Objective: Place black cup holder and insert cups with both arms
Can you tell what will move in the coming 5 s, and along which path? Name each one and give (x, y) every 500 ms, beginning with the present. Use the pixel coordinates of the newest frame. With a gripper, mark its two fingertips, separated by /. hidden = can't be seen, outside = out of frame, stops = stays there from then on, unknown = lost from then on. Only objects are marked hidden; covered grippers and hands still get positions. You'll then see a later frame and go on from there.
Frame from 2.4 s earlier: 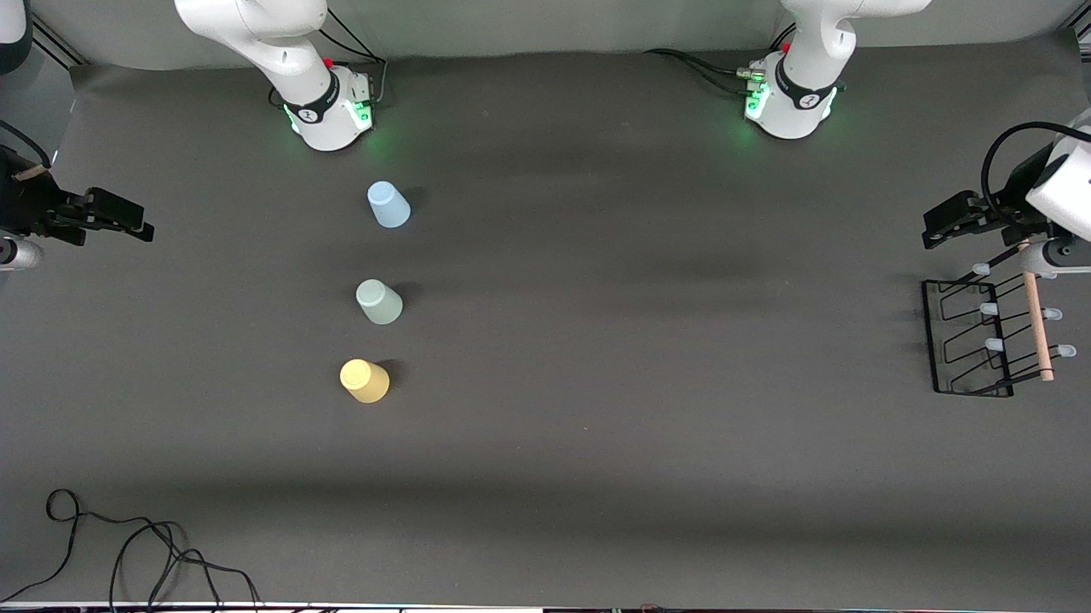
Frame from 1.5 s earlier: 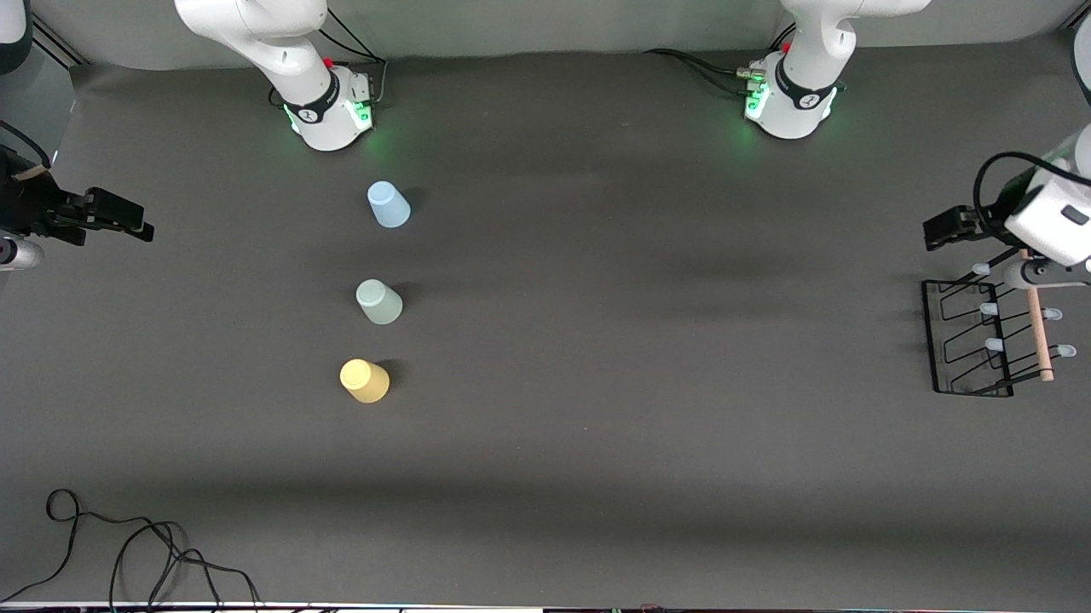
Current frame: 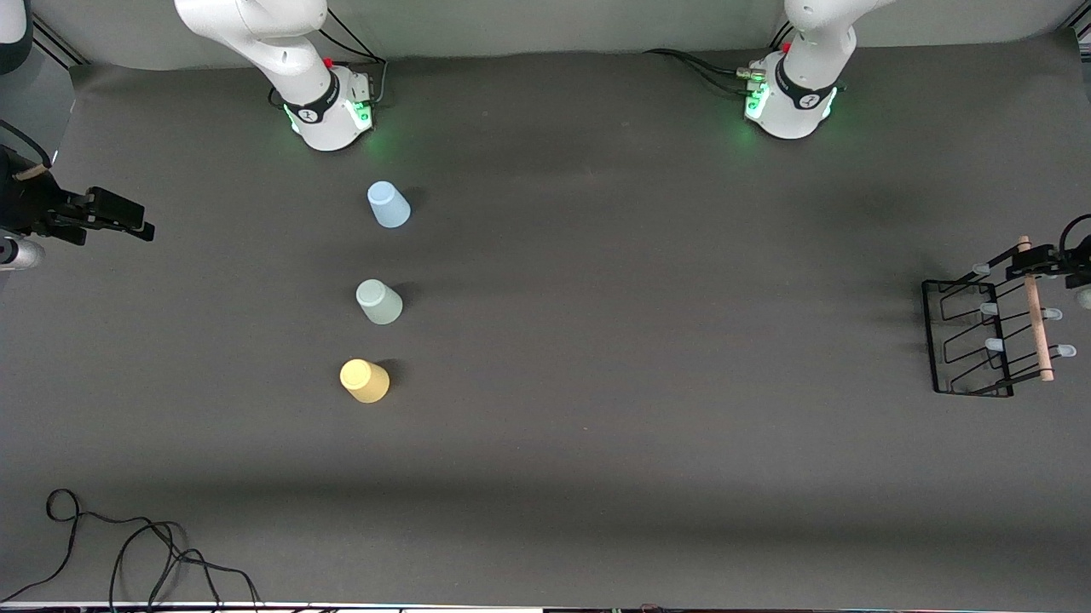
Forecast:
black wire cup holder with wooden handle: (994, 327) (994, 327) (1003, 328) (1031, 330) (910, 331) (732, 332) (569, 304) (519, 295) stops
robot's left gripper: (1013, 274)/(1069, 282) (1002, 288)/(1054, 296) (1021, 298)/(1030, 300) (1062, 298)/(1072, 299) (987, 311)/(998, 312) (740, 299)/(751, 299) (536, 254)/(545, 254) (506, 257)/(515, 256) (499, 262)/(508, 262) (492, 268)/(510, 267) (495, 277)/(550, 272)
robot's right gripper: (88, 239)/(151, 235) (88, 239)/(151, 235) (88, 239)/(151, 235) (88, 239)/(151, 235) (88, 238)/(151, 235) (87, 238)/(150, 234) (87, 236)/(150, 232) (86, 235)/(149, 232) (91, 232)/(152, 235) (92, 232)/(153, 235) (120, 229)/(179, 237)

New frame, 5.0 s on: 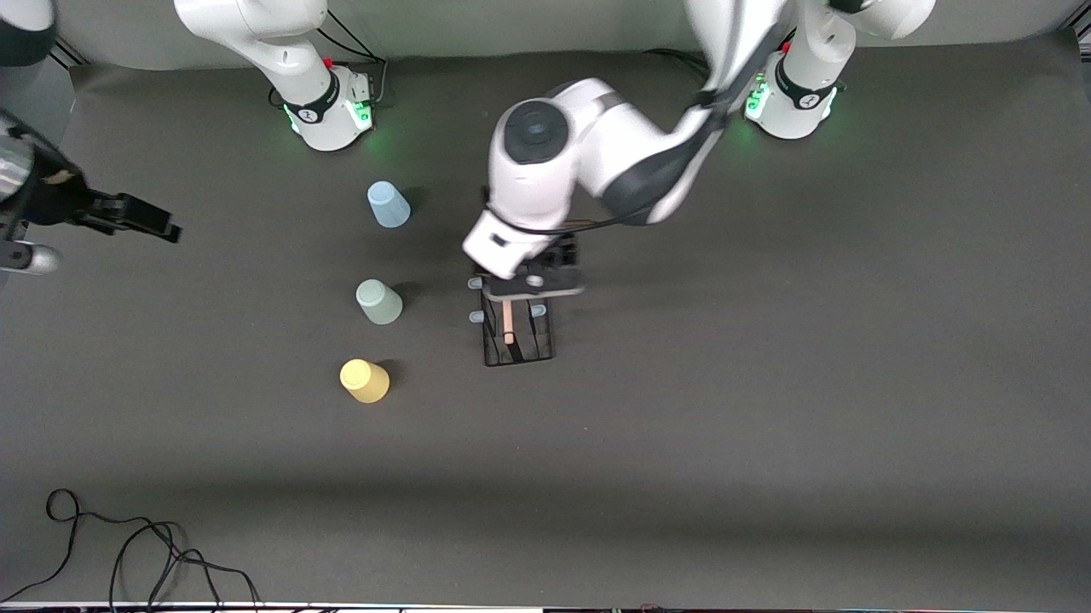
pale green cup: (378, 301) (378, 301) (378, 301) (378, 301) (378, 301) (370, 296) (409, 276) (461, 257) (468, 257) stops
robot's left gripper: (494, 277)/(548, 272) (663, 277)/(728, 271) (841, 274)/(907, 273) (881, 256)/(948, 254) (909, 236)/(979, 235) (916, 220)/(989, 219) stops
robot's right gripper: (119, 229)/(178, 237) (225, 251)/(278, 261) (313, 290)/(358, 298) (346, 297)/(387, 305) (351, 294)/(389, 302) (355, 295)/(384, 301) (369, 270)/(402, 280) (449, 242)/(480, 254) (452, 242)/(483, 253) stops

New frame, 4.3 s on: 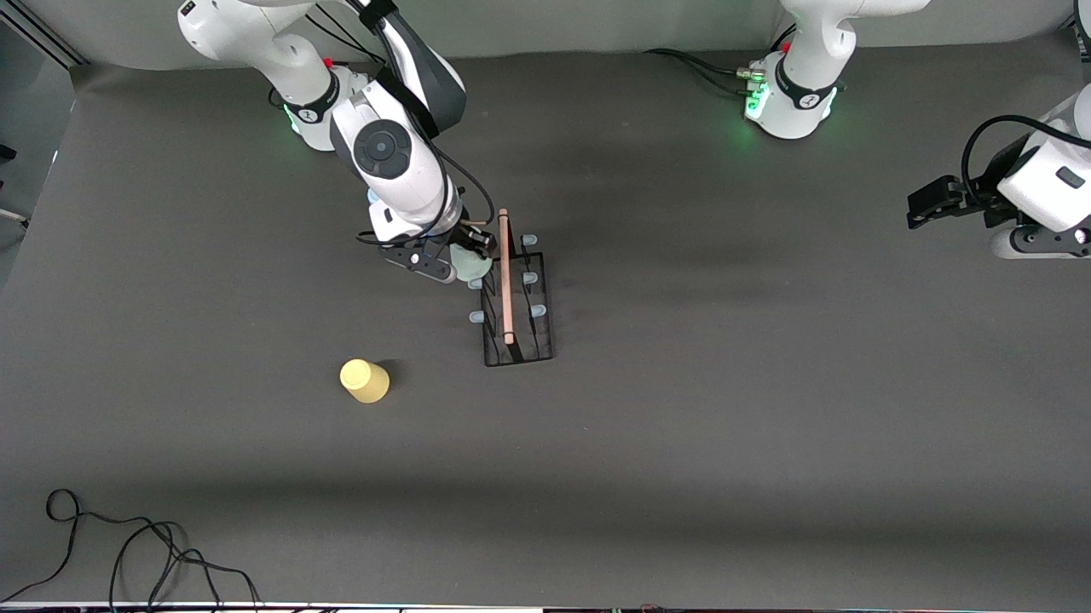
yellow cup: (365, 380) (365, 380) (365, 380) (365, 380) (365, 380) (365, 380) (365, 380) (370, 374) (395, 337) (453, 314) (467, 318)
robot's right gripper: (454, 243)/(484, 255) (459, 239)/(489, 251) (453, 238)/(489, 253) (399, 272)/(440, 282) (326, 344)/(374, 351) (330, 375)/(375, 382) (338, 376)/(381, 383) (346, 371)/(377, 376) (373, 330)/(406, 338) (437, 303)/(469, 314) (454, 309)/(486, 321)

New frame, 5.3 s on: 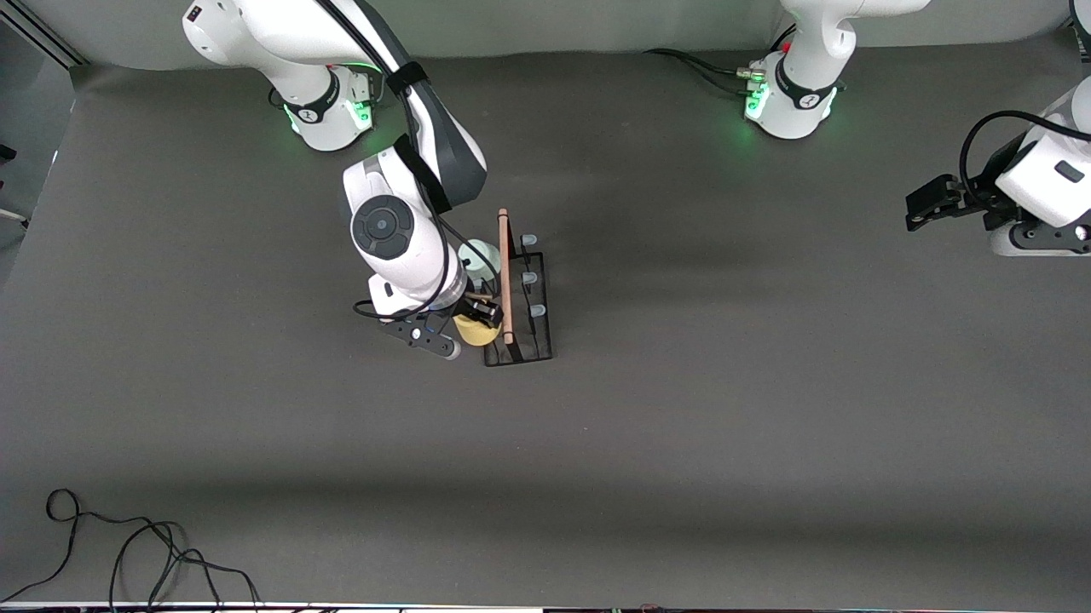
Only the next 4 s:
robot's right gripper: (457, 311)/(489, 323) (442, 311)/(479, 325) (272, 267)/(317, 274) (124, 235)/(186, 238) (108, 235)/(172, 239) (102, 235)/(166, 240) (91, 236)/(156, 237) (66, 245)/(132, 245) (74, 255)/(141, 253)

